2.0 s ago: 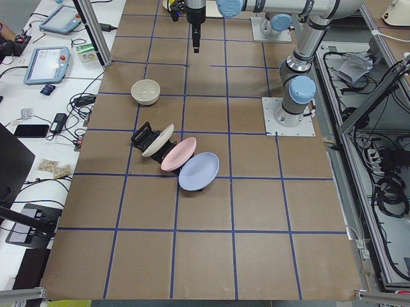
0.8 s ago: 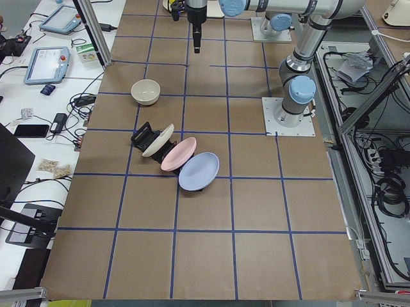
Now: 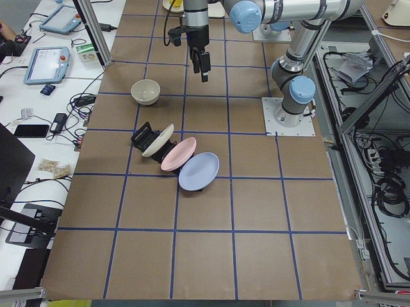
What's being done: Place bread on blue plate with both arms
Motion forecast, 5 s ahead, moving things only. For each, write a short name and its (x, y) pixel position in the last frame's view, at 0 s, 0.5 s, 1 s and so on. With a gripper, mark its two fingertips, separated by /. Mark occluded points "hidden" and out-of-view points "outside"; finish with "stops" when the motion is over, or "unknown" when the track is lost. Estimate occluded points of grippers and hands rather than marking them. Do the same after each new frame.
blue plate: (199, 171) (199, 171) (199, 171) (199, 171) (199, 171) (199, 171) (198, 172) (200, 171) (203, 168) (207, 166) (205, 150)
robot's left gripper: (205, 83)/(197, 75) (218, 122)/(203, 113) (218, 161)/(200, 150) (225, 181)/(208, 171) (228, 184)/(213, 175) (226, 185)/(212, 177) (218, 181)/(213, 178) (215, 179)/(215, 179) (214, 178)/(214, 178) (223, 175)/(223, 175) (231, 157)/(231, 157)

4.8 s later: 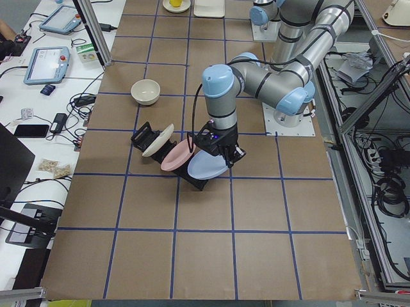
blue plate: (209, 164) (198, 126) (187, 89) (181, 69) (180, 59) (182, 59) (184, 60) stops
yellow ridged bread: hidden hidden hidden hidden hidden hidden hidden (193, 10) (185, 27) (183, 41) (186, 51)
robot's left gripper: (230, 167)/(230, 167) (218, 136)/(218, 136) (193, 101)/(193, 101) (182, 82)/(182, 82) (181, 72)/(181, 72) (185, 69)/(185, 69) (186, 72)/(185, 69) (178, 71)/(175, 56) (176, 51)/(171, 36) (194, 43)/(189, 29) (196, 47)/(197, 34)
robot's right gripper: outside outside outside outside outside outside (198, 1)/(198, 0) (191, 10)/(191, 9) (182, 29)/(183, 29) (182, 49)/(182, 48) (184, 59)/(184, 58)

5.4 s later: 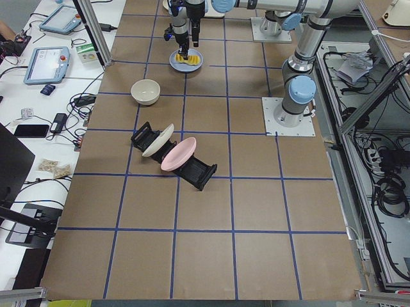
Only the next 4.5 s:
robot's left gripper: (196, 48)/(197, 35) (195, 48)/(196, 36) (193, 48)/(194, 36) (193, 48)/(194, 35) (189, 46)/(190, 34) stops
robot's right gripper: (186, 61)/(187, 60) (185, 64)/(188, 58) (181, 59)/(186, 50) (175, 29)/(181, 22) outside outside outside stops

